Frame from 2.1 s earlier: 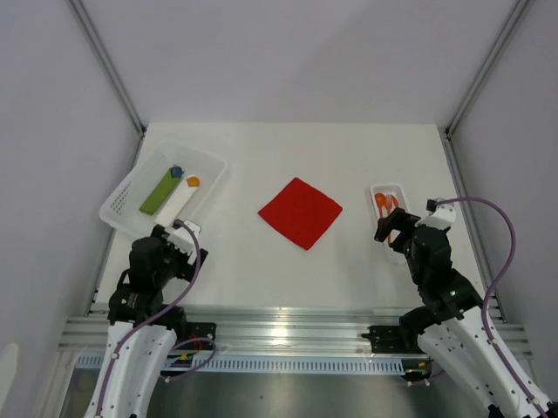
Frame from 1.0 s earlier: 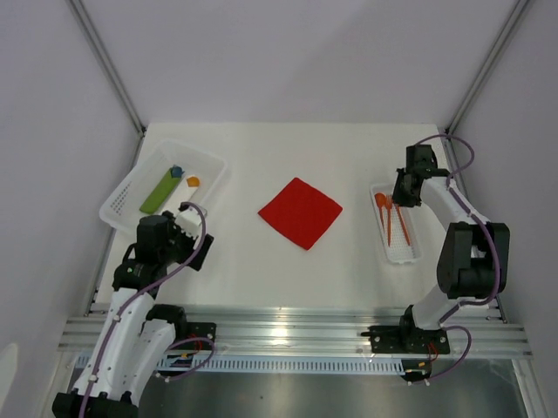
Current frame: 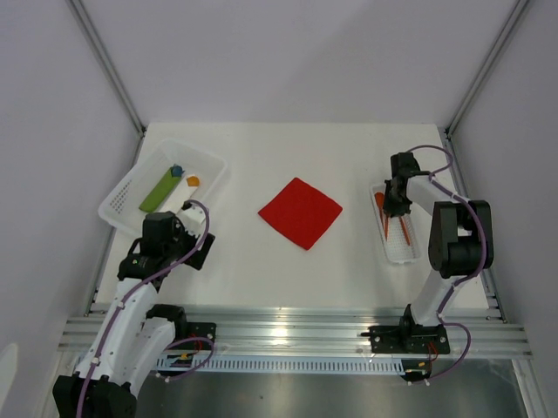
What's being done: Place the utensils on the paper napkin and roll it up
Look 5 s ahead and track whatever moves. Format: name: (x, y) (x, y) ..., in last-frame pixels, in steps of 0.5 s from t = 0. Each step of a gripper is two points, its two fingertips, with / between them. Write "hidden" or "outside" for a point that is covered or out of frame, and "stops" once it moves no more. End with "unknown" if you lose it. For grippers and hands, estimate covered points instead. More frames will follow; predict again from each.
orange plastic fork: (387, 215) (387, 215) (389, 212) (395, 206) (345, 201) (293, 203) stops
robot's right gripper: (389, 216)/(391, 216) (388, 212)/(389, 212) (387, 216)/(389, 216) (396, 205)/(396, 205) (312, 183)/(312, 183) (293, 198)/(293, 198) stops

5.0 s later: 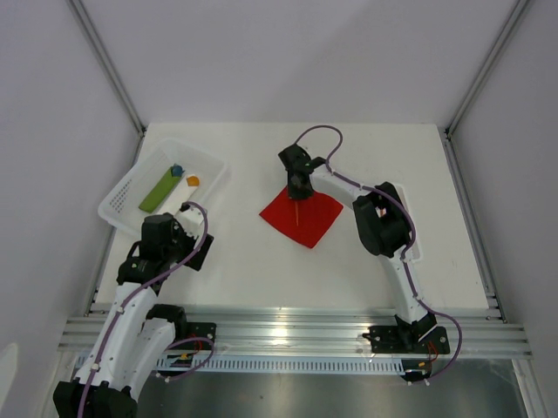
orange plastic knife: hidden hidden (402, 220) (402, 220) (400, 220) (396, 219) (396, 200) (324, 185) (301, 198) stops
robot's left gripper: (177, 238)/(204, 252) (177, 238)/(204, 252) (180, 234)/(205, 249) (197, 234)/(219, 252) stops
robot's right gripper: (296, 199)/(298, 199) (295, 198)/(301, 197) (394, 168)/(400, 169) (405, 208)/(409, 209) (403, 219)/(406, 219) (397, 220)/(397, 220) (397, 203)/(397, 203) (307, 173)/(307, 173) (303, 194)/(303, 194) stops

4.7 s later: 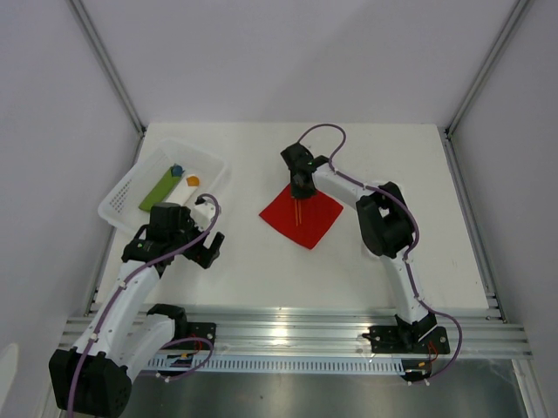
orange plastic spoon: hidden hidden hidden (377, 211) (377, 211) (377, 211) (377, 211) (383, 208) (346, 198) (310, 196) (307, 201)
robot's right gripper: (301, 198)/(301, 198) (302, 200)/(302, 200) (302, 199)/(304, 199) (303, 188)/(307, 189) (385, 182)/(388, 183) (375, 203)/(379, 204) (377, 208)/(380, 209) (383, 208)/(384, 209) (360, 177)/(361, 177) (310, 191)/(311, 191) (308, 196)/(309, 196)

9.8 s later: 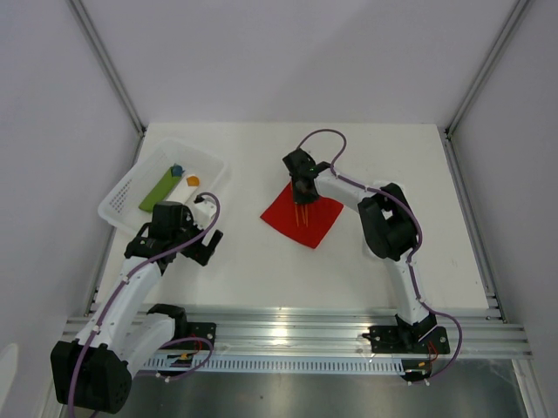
red paper napkin: (303, 212) (300, 214) (298, 215) (296, 216) (296, 216) (296, 216) (296, 216) (296, 216) (295, 219) (292, 230) (289, 240)
orange plastic fork: (296, 202) (293, 203) (291, 204) (290, 204) (290, 205) (290, 205) (290, 205) (290, 205) (289, 208) (286, 218) (283, 227)
orange plastic knife: (301, 199) (299, 201) (297, 202) (296, 202) (296, 203) (296, 203) (296, 203) (296, 203) (295, 206) (291, 216) (288, 225)
orange plastic spoon: (306, 202) (304, 203) (302, 205) (302, 205) (302, 206) (302, 206) (301, 206) (301, 206) (300, 209) (297, 218) (294, 228)
robot's right gripper: (302, 203)/(303, 203) (301, 203)/(302, 203) (298, 205)/(299, 205) (295, 206)/(298, 206) (296, 202)/(300, 202) (308, 203)/(308, 203) (304, 206)/(304, 206) (302, 208)/(302, 208) (296, 232)/(296, 232) (294, 245)/(294, 245) (290, 264)/(290, 264)

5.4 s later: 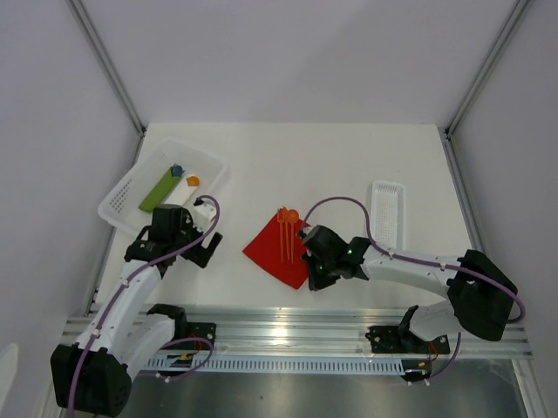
robot's left gripper: (188, 236)/(212, 253) (188, 236)/(212, 253) (188, 236)/(212, 253) (188, 236)/(212, 253) (188, 236)/(212, 253) (188, 236)/(212, 253) (188, 236)/(212, 253) (210, 223)/(223, 238) (265, 222)/(269, 241) (283, 228)/(281, 246) (286, 235)/(282, 251)
robot's right gripper: (310, 287)/(310, 287) (307, 300)/(307, 300) (300, 297)/(300, 297) (297, 291)/(297, 291) (291, 276)/(291, 276) (292, 263)/(292, 263) (290, 255)/(290, 255) (288, 250)/(288, 250) stops

